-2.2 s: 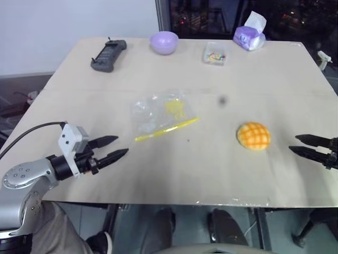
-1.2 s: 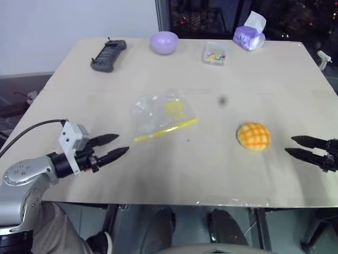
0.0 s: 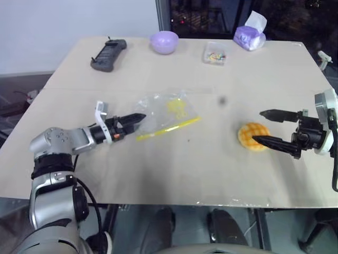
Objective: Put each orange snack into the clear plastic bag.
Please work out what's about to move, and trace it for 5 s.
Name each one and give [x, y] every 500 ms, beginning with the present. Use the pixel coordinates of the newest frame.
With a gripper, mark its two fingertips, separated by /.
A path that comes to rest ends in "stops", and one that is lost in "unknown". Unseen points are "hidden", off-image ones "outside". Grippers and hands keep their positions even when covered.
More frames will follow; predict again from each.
clear plastic bag with yellow zip: [164, 113] [171, 111] [176, 108] [178, 106] [181, 109] [180, 106] [186, 101] [187, 98] [183, 95] stops
left gripper: [139, 125]/[146, 115] [149, 124]/[154, 117] [159, 118]/[162, 115] [170, 110]/[172, 107] [169, 114]/[170, 112] [160, 112]/[161, 110] [154, 96]/[160, 98] [160, 95]/[169, 104] [171, 101]/[180, 111] [171, 101]/[180, 111] [170, 102]/[175, 107]
right gripper: [259, 113]/[252, 137] [261, 114]/[253, 138] [245, 116]/[236, 139] [215, 104]/[204, 126] [206, 101]/[203, 114] [204, 99]/[203, 104] [206, 89]/[206, 92] [204, 87]/[204, 90] [199, 89]/[199, 92] stops

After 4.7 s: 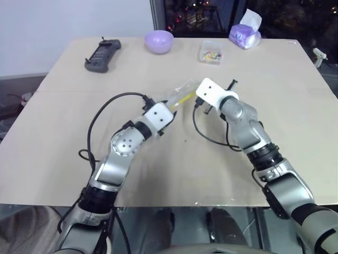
clear plastic bag with yellow zip: [182, 95] [182, 94] [185, 93] [186, 94] [185, 95] [183, 95] [182, 97] [184, 96] [186, 98] [187, 100] [191, 103]
left gripper: [168, 101]/[177, 111] [172, 103]/[174, 104] [172, 103]/[174, 104] [174, 103]/[176, 105] [175, 104]/[177, 106] [176, 105]/[177, 106] [177, 105]/[179, 107] [177, 105]/[179, 106] [180, 106]/[182, 108] [185, 109]/[186, 111] [187, 108]/[188, 110]
right gripper: [197, 90]/[196, 92] [198, 90]/[198, 92] [209, 89]/[205, 98] [194, 93]/[191, 98] [191, 95]/[188, 97] [189, 96]/[187, 98] [189, 102]/[187, 103] [189, 101]/[187, 102] [191, 99]/[189, 103] [195, 97]/[192, 106] [204, 94]/[197, 111]

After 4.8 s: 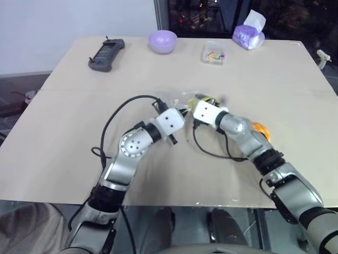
clear plastic bag with yellow zip: [189, 103] [193, 102] [197, 101] [197, 101] [197, 100] [197, 102] stops
round orange bun: [253, 136] [256, 136] [261, 137] [260, 137] [255, 130] [240, 122] [223, 113] [213, 108] [205, 107] [201, 106] [201, 105]
left gripper: [187, 109]/[188, 111] [186, 107]/[187, 109] [186, 106]/[187, 108] [185, 107]/[187, 109] [185, 107]/[186, 109] [189, 110]/[190, 112] [194, 114]/[195, 116] [194, 116]/[195, 118] [192, 113]/[193, 115] stops
right gripper: [195, 95]/[190, 110] [217, 91]/[206, 112] [255, 108]/[239, 126] [270, 129]/[254, 138] [262, 128]/[254, 131] [245, 120]/[240, 122] [227, 111]/[223, 112] [226, 107]/[222, 111] [240, 108]/[234, 119] [240, 98]/[233, 114] [226, 99]/[224, 106]

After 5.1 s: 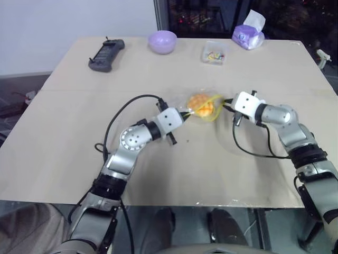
clear plastic bag with yellow zip: [195, 104] [196, 104] [196, 104] [199, 102] [205, 102] [211, 103] [212, 108] stops
round orange bun: [201, 105] [201, 105] [201, 105] [204, 103] [209, 103] [214, 103] [216, 108] [217, 109] hidden hidden hidden
left gripper: [190, 112]/[191, 114] [190, 112]/[191, 114] [190, 112]/[191, 114] [189, 111]/[190, 113] [189, 104]/[190, 106] [189, 98]/[190, 100] [193, 102]/[194, 105] [194, 104]/[195, 107] stops
right gripper: [224, 101]/[223, 105] [226, 96]/[223, 110] [224, 97]/[223, 110] [227, 99]/[227, 103] [238, 96]/[236, 107] [249, 92]/[245, 111] [214, 90]/[211, 113] [196, 95]/[195, 111] [194, 101]/[194, 108] stops

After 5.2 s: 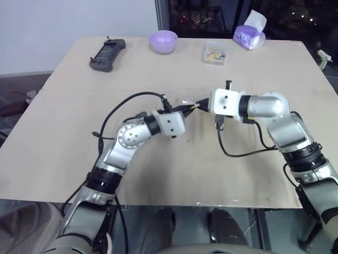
clear plastic bag with yellow zip: [214, 108] [213, 110] [211, 110] [211, 110] [211, 109] [211, 109] [211, 109] [208, 108] [203, 106] [201, 107] [204, 78]
round orange bun: hidden [217, 110] [216, 111] [216, 111] [216, 111] [215, 111] [215, 111] [213, 110] [210, 108] [209, 107] [209, 84]
left gripper: [195, 105]/[195, 107] [195, 108]/[195, 111] [196, 110]/[196, 113] [196, 110]/[196, 113] [195, 110]/[196, 113] [195, 110]/[196, 113] [195, 110]/[196, 113] [190, 107]/[190, 110] [180, 105]/[181, 108] [178, 103]/[178, 105] [177, 63]/[178, 66]
right gripper: [195, 103]/[196, 106] [195, 97]/[195, 112] [196, 100]/[196, 117] [197, 105]/[197, 115] [196, 108]/[196, 113] [197, 107]/[197, 115] [197, 109]/[197, 113] [205, 109]/[206, 113] [219, 109]/[219, 112] [230, 113]/[230, 116] [237, 64]/[236, 67]

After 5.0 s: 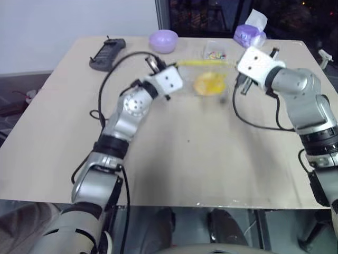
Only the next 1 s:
clear plastic bag with yellow zip: [204, 78] [202, 97] [202, 125]
round orange bun: [209, 84] [208, 100] [210, 123]
left gripper: [177, 63]/[178, 66] [170, 87]/[174, 93] [163, 132]/[169, 143]
right gripper: [237, 64]/[236, 67] [246, 90]/[244, 97] [258, 131]/[255, 142]

